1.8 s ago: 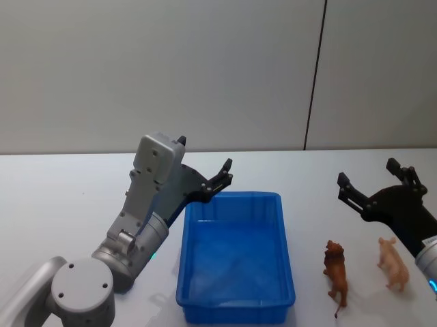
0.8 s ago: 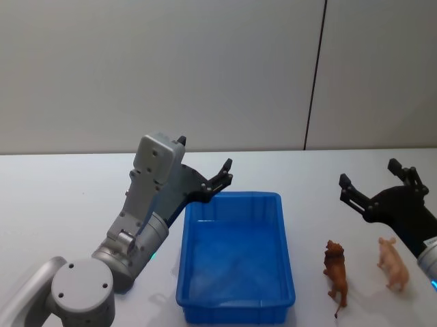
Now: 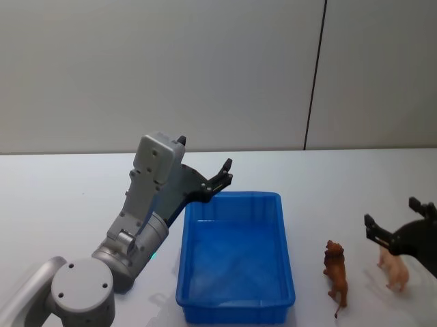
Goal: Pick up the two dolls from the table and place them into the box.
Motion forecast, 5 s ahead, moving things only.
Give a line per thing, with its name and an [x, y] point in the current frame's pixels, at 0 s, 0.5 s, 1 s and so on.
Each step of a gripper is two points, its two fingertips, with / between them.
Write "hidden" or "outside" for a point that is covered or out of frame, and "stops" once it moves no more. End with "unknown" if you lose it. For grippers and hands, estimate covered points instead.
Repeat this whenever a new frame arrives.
pink toy pig: [393, 264] [393, 264] [393, 264] [393, 264] [391, 239] [361, 204] [305, 206] [257, 236] [236, 279] stops
robot's right gripper: [367, 220]/[409, 203] [374, 260]/[413, 244] [375, 284]/[411, 271] [382, 283]/[401, 276] [382, 257]/[396, 252] [352, 224]/[366, 217] [305, 219]/[317, 210] [246, 247]/[260, 231] [225, 265]/[252, 232] [260, 262]/[291, 230] [300, 266]/[334, 240]

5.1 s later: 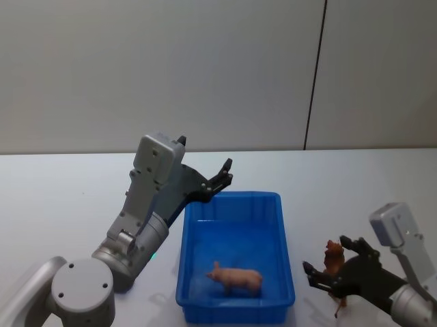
brown toy lion: [336, 272] [336, 272] [336, 272] [332, 262] [321, 231] [295, 203] [252, 216] [229, 244] [232, 239] stops
robot's left gripper: [183, 138]/[227, 160] [183, 138]/[227, 160] [183, 138]/[227, 160] [183, 138]/[227, 160] [183, 138]/[227, 160] [183, 138]/[227, 160] [183, 138]/[227, 160] [183, 138]/[227, 160] [183, 138]/[227, 160] [181, 139]/[225, 161] [147, 156]/[193, 173]
robot's right gripper: [307, 269]/[342, 244] [319, 287]/[353, 265] [322, 293]/[350, 275] [330, 281]/[344, 273] [328, 253]/[339, 247] [295, 215]/[306, 208] [252, 219]/[265, 208] [241, 226]/[270, 203] [273, 227]/[307, 201] [302, 228]/[335, 203] [311, 228]/[344, 203]

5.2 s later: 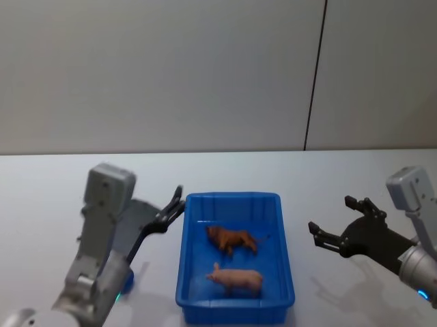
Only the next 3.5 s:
round blue toy: [120, 278] [120, 278] [120, 278] [120, 278] [119, 278] [118, 277] [137, 251] [157, 224]
robot's left gripper: [129, 173]/[177, 187] [103, 220]/[151, 229] [98, 254]/[143, 262] [89, 264]/[132, 272] [91, 265]/[131, 275] [98, 268]/[130, 277] [107, 265]/[128, 272] [133, 223]/[151, 230]

